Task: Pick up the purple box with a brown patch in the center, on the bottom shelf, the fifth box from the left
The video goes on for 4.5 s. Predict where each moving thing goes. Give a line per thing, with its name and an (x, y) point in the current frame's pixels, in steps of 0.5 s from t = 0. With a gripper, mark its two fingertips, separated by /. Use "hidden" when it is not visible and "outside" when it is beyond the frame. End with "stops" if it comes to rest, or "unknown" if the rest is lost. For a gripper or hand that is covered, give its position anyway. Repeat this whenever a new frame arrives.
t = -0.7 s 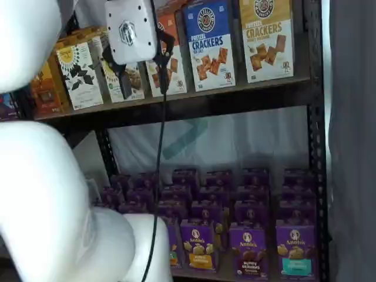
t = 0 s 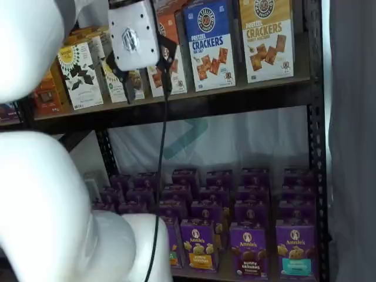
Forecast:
gripper: (132, 96)/(166, 91) (140, 124)/(172, 121) (150, 150)/(180, 148) (163, 173)/(192, 172) (175, 190)/(203, 190) (181, 206)/(208, 207) (191, 224)/(217, 224) (192, 232)/(217, 233) (197, 232)/(220, 232) (204, 231)/(227, 231)

